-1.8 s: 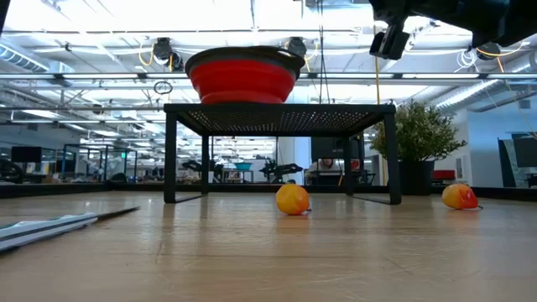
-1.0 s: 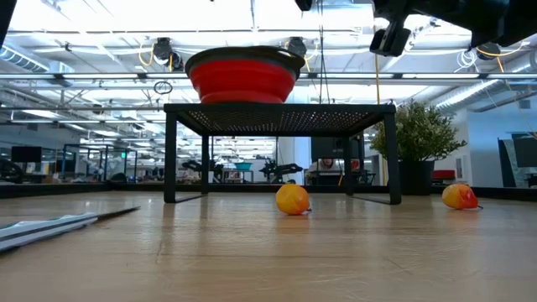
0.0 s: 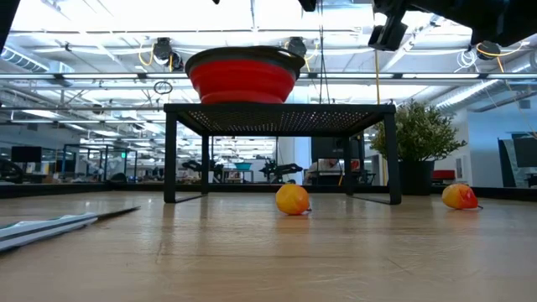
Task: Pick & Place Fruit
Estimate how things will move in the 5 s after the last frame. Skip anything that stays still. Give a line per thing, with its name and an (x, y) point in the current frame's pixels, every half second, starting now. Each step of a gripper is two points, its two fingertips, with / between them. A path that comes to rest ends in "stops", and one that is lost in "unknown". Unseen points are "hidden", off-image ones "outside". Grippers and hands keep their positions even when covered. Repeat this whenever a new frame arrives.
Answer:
robot's left gripper: outside outside outside outside outside outside outside outside outside outside (295, 19)/(296, 12)

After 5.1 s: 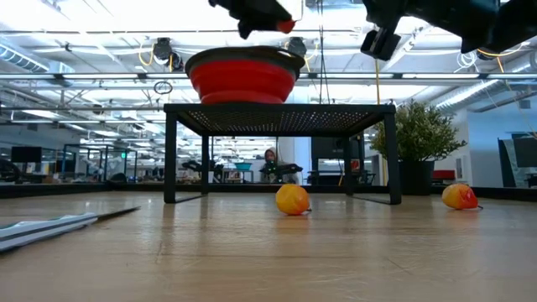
red-yellow toy pear: (283, 23) (258, 29) (237, 46) (234, 49) (232, 51) (232, 51) hidden hidden hidden hidden hidden
robot's left gripper: (288, 26)/(289, 19) (263, 35)/(264, 26) (241, 54)/(244, 45) (237, 56)/(241, 48) (236, 57)/(240, 49) (236, 57)/(240, 49) (225, 67)/(230, 60) (219, 73)/(226, 67) (217, 78)/(225, 72) (214, 71)/(226, 59) (211, 25)/(219, 9)
robot's right gripper: outside outside outside (382, 10)/(382, 10) (398, 46)/(398, 46) (408, 63)/(408, 63) (409, 63)/(409, 63) (410, 67)/(410, 67) (410, 67)/(410, 67) (409, 63)/(409, 63) (423, 53)/(423, 53)

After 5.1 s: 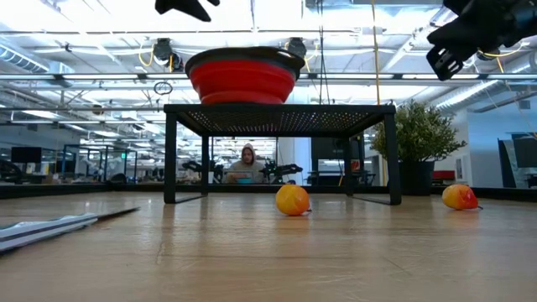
robot's left gripper: (211, 22)/(219, 6) (209, 13)/outside (188, 16)/outside (164, 15)/outside (139, 18)/outside (136, 40)/(127, 19) (135, 52)/(126, 33) (135, 52)/(126, 33) (135, 53)/(126, 33) (135, 52)/(126, 31) (136, 47)/(127, 25)
robot's right gripper: (427, 52)/(427, 53) (437, 73)/(437, 73) (445, 97)/(445, 97) (451, 119)/(451, 119) (456, 111)/(456, 111) (470, 107)/(470, 107) (478, 139)/(478, 139) (488, 141)/(477, 146) (485, 172)/(467, 181) (460, 187)/(445, 192) (449, 198)/(438, 201)

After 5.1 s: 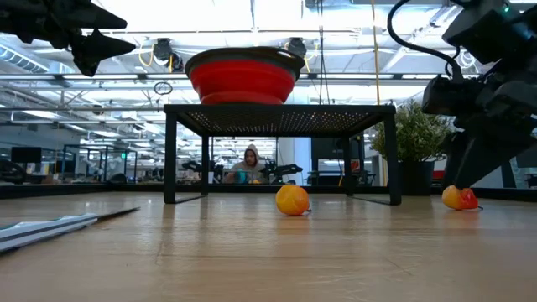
red-yellow toy pear: (459, 197) (459, 197) (459, 197) hidden hidden hidden hidden hidden hidden (266, 9) hidden
robot's right gripper: (450, 200)/(439, 203) (448, 218)/(437, 218) (448, 217)/(439, 217) (444, 181)/(433, 186) outside outside outside outside outside outside/(272, 0) (251, 38)/(253, 45)

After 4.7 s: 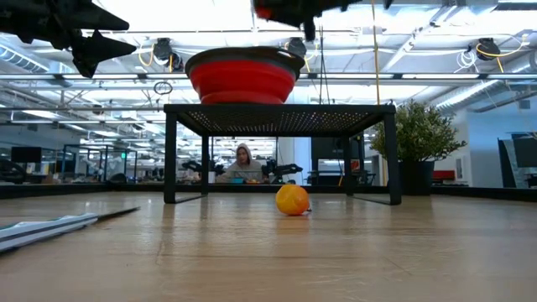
robot's left gripper: (137, 49)/(130, 27) (137, 49)/(130, 27) (137, 49)/(130, 27) (137, 50)/(130, 29) (137, 51)/(131, 31) (137, 51)/(131, 30) (137, 50)/(131, 29) (139, 42)/(133, 19) (143, 21)/outside outside outside
robot's right gripper: (255, 16)/(259, 25) (255, 49)/(256, 55) (256, 58)/(257, 62) (256, 65)/(257, 68) (257, 66)/(257, 70) (265, 39)/(265, 42) (309, 35)/(309, 35) (353, 28)/(353, 28) (386, 37)/(386, 37) (404, 58)/(404, 58) (409, 58)/(409, 58)

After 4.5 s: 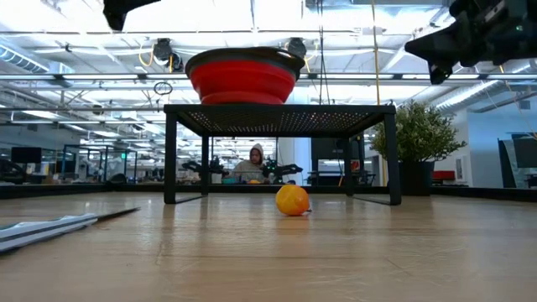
yellow-orange toy pear: (292, 200) (292, 200) (292, 200) (292, 200) (292, 200) (292, 200) (292, 200) (292, 200) (292, 200) (304, 200) (310, 200)
robot's left gripper: outside outside outside outside (229, 51)/outside (254, 120)/(289, 100) (274, 136)/(307, 127) (283, 157)/(317, 152) (285, 158)/(319, 154) (295, 190)/(330, 189) (296, 191)/(329, 194)
robot's right gripper: (404, 58)/(404, 58) (409, 58)/(409, 58) (410, 58)/(410, 58) (417, 46)/(417, 46) (418, 45)/(418, 45) stops

